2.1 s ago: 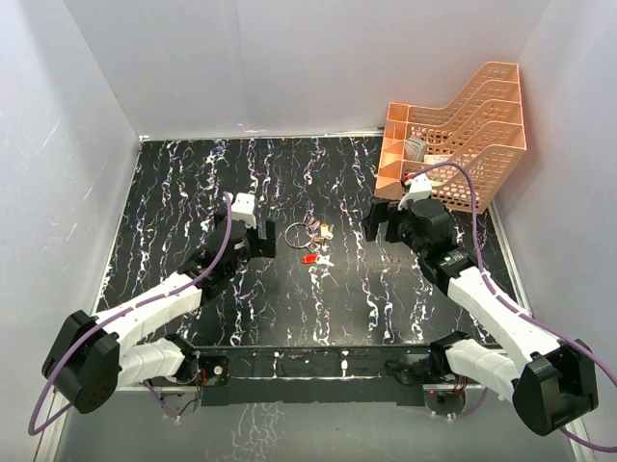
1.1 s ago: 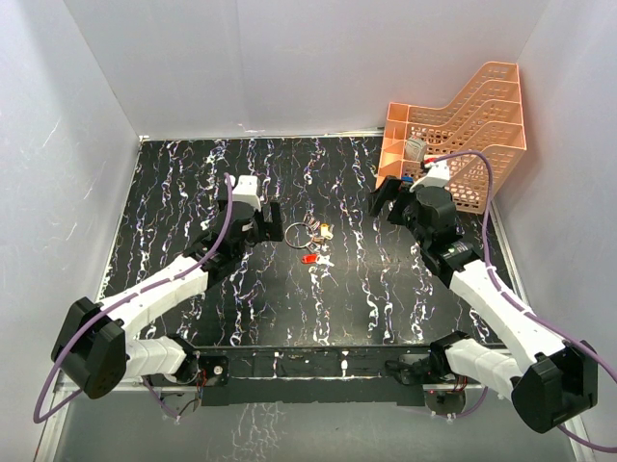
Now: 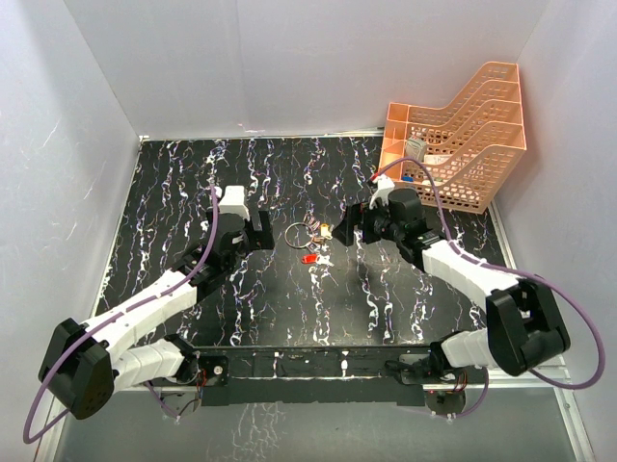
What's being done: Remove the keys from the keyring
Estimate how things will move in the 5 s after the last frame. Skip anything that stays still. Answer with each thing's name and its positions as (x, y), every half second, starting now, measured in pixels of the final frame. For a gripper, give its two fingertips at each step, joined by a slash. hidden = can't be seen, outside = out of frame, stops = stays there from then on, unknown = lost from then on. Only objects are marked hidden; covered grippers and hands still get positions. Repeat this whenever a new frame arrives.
robot's left gripper: (237, 226)/(271, 226) (226, 231)/(261, 226) (216, 229)/(251, 223) (213, 228)/(248, 222) (211, 227)/(246, 221) (211, 228)/(247, 221) (218, 228)/(253, 224) (219, 225)/(255, 221) stops
robot's right gripper: (331, 232)/(357, 225) (313, 256)/(339, 242) (304, 251)/(328, 238) (318, 225)/(319, 224) (335, 178)/(335, 178) (328, 168)/(329, 168) (357, 157)/(359, 156) (354, 154)/(356, 152) (345, 162)/(369, 142) (337, 172)/(355, 163) (336, 246)/(349, 239)

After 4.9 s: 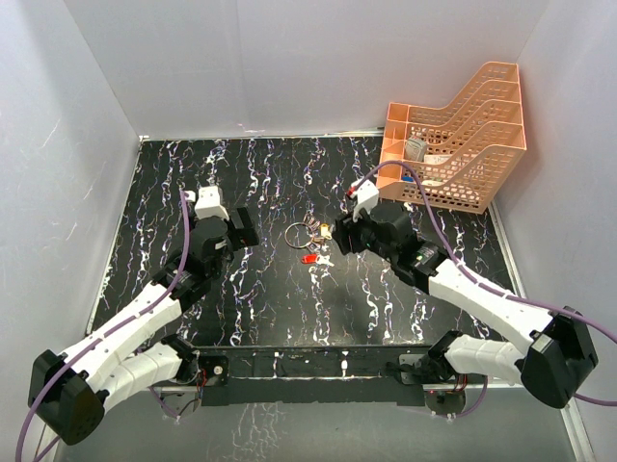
large metal keyring: (302, 234) (302, 234) (302, 234) (302, 234) (302, 234) (301, 233) (306, 236) (303, 209) (306, 230) stops
key with red tag: (316, 260) (316, 260) (316, 260) (316, 260) (316, 260) (311, 256) (313, 238) (311, 216) (315, 223) (317, 234) (314, 236)
key with yellow tag: (326, 232) (326, 232) (326, 232) hidden hidden hidden hidden hidden (311, 252) (314, 258) (315, 255)
robot's left gripper: (217, 225)/(253, 220) (215, 226)/(250, 220) (212, 228)/(248, 221) (212, 229)/(247, 223) (211, 230)/(246, 224) (211, 230)/(246, 224) (213, 224)/(248, 219) (228, 193)/(265, 195) (255, 189)/(277, 197) (281, 198)/(296, 215) (285, 196)/(298, 215)
robot's right gripper: (333, 233)/(348, 224) (328, 257)/(340, 251) (320, 260)/(331, 255) (312, 255)/(322, 250) (313, 254)/(321, 250) (313, 248)/(314, 247) (313, 216)/(314, 215) (313, 205)/(315, 204) (318, 217)/(320, 215) (317, 220)/(318, 218) (312, 217)/(314, 215)

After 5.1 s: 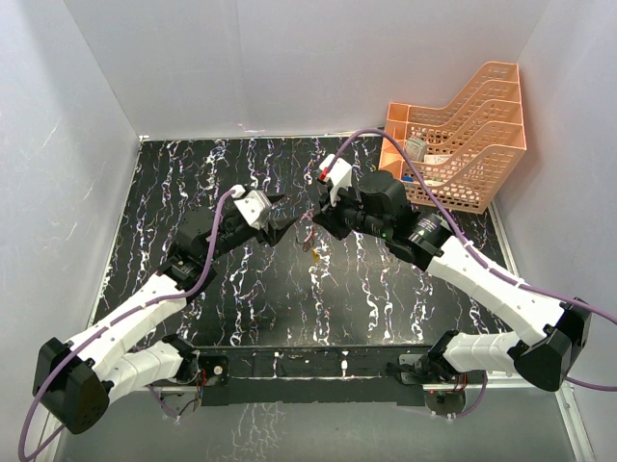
key with yellow tag: (315, 255) (309, 250) (298, 243) (300, 241) (310, 246) (309, 251) (296, 251) (303, 246) (307, 249) (301, 251) (299, 252)
robot's left gripper: (286, 196)/(299, 215) (301, 205)/(313, 225) (289, 199)/(302, 213) (298, 204)/(308, 217) (305, 209)/(311, 216) (308, 209)/(313, 217) (308, 210)/(313, 217) (304, 212)/(309, 218) (307, 209)/(313, 216) stops
robot's right gripper: (312, 217)/(314, 216) (311, 218)/(312, 216) (310, 215)/(311, 213) (308, 214)/(309, 212) (308, 214)/(309, 212) (307, 213)/(308, 212) (306, 214)/(308, 212) (307, 213)/(308, 211) (306, 213)/(308, 211) (306, 210)/(307, 209) (304, 207)/(306, 206)

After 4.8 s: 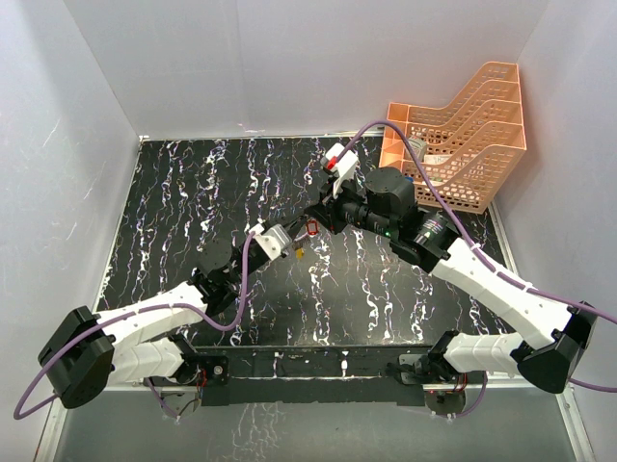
large metal keyring: (300, 229) (296, 230) (291, 225) (288, 219) (290, 221) (292, 221) (296, 223) (299, 223) (302, 225) (306, 232) (309, 240)
key with red tag: (311, 227) (308, 227) (304, 220) (300, 212) (301, 212) (305, 210) (311, 205) (316, 200) (320, 202) (322, 209) hidden
key with yellow tag: (299, 252) (298, 253) (293, 246) (287, 239) (293, 244) (297, 246) (300, 248) (299, 247) (300, 249) (300, 254) hidden
robot's left gripper: (311, 212)/(312, 214) (303, 209)/(305, 211) (301, 202)/(302, 204) (296, 198)/(298, 199) (299, 198)/(301, 200) (300, 199)/(302, 200) (302, 200)/(304, 202) (308, 203)/(309, 205) (315, 210)/(316, 212) (318, 221)/(319, 223) (322, 229)/(322, 231)
robot's right gripper: (305, 208)/(306, 206) (301, 206)/(303, 204) (301, 210)/(308, 203) (303, 218)/(322, 199) (293, 223)/(310, 205) (298, 214)/(299, 212) (309, 207)/(311, 205) (312, 202)/(314, 200) (320, 204)/(322, 202) (322, 213)/(324, 210) (323, 221)/(325, 218)

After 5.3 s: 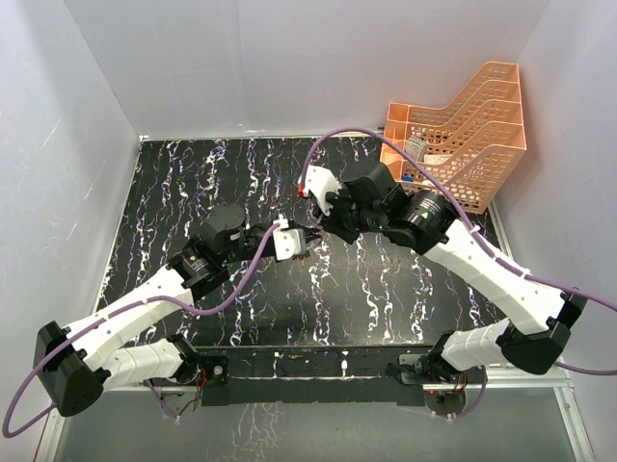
large metal keyring: (309, 244) (312, 251) (320, 264) (318, 262) (305, 247) (291, 231) (275, 216) (278, 218) (280, 217) (278, 210) (276, 206)
key with red tag: hidden hidden (311, 236) hidden hidden hidden hidden hidden (339, 219) stops
key with yellow tag: hidden (308, 266) (313, 274) (312, 276) (302, 268) (297, 254) hidden hidden (287, 237) (279, 232) (271, 230)
robot's left gripper: (323, 235)/(323, 237) (326, 247)/(326, 250) (335, 260)/(335, 262) (328, 254)/(328, 256) (313, 229)/(314, 231) (291, 206)/(293, 208) (284, 202)/(285, 203) (286, 202)/(287, 203) (285, 198)/(287, 199) (281, 184)/(282, 185) (283, 184)/(284, 185)
robot's right gripper: (324, 227)/(325, 224) (323, 239)/(323, 236) (306, 244)/(306, 241) (317, 223)/(319, 220) (341, 203)/(343, 201) (341, 214)/(343, 213) (342, 222)/(344, 221) (334, 218)/(350, 212) (333, 192)/(344, 188) (320, 206)/(327, 202) (290, 213)/(301, 203)

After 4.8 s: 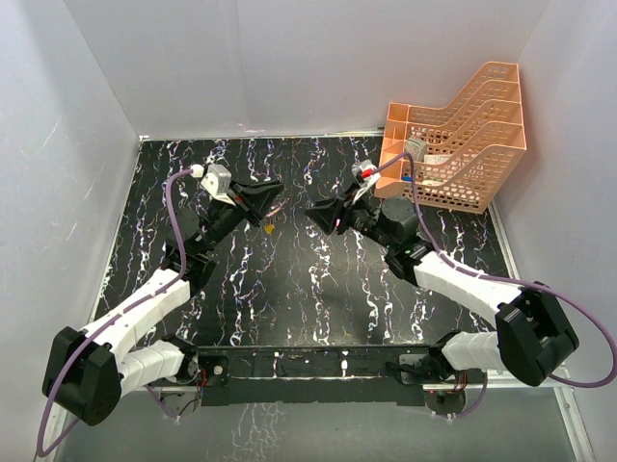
large metal keyring: (276, 205) (277, 207) (278, 206) (285, 202) (300, 188) (298, 189) (298, 189) (295, 183) (298, 177) stops
key with yellow tag: (269, 228) (274, 232) (276, 231) (283, 231) (305, 216) (305, 216) (304, 214) (302, 209) stops
robot's left gripper: (281, 182)/(282, 184) (283, 184)/(285, 185) (284, 185)/(285, 186) (280, 187)/(282, 188) (262, 181)/(285, 196) (251, 168)/(283, 190) (266, 155)/(292, 183) (280, 181)/(302, 213) (279, 196)/(302, 226) (290, 192)/(310, 220) (301, 192)/(316, 214)
robot's right gripper: (307, 209)/(316, 202) (286, 213)/(297, 202) (281, 199)/(292, 190) (283, 198)/(285, 197) (313, 178)/(316, 177) (310, 182)/(313, 180) (310, 184)/(313, 182) (312, 176)/(315, 174) (314, 170)/(318, 168) stops

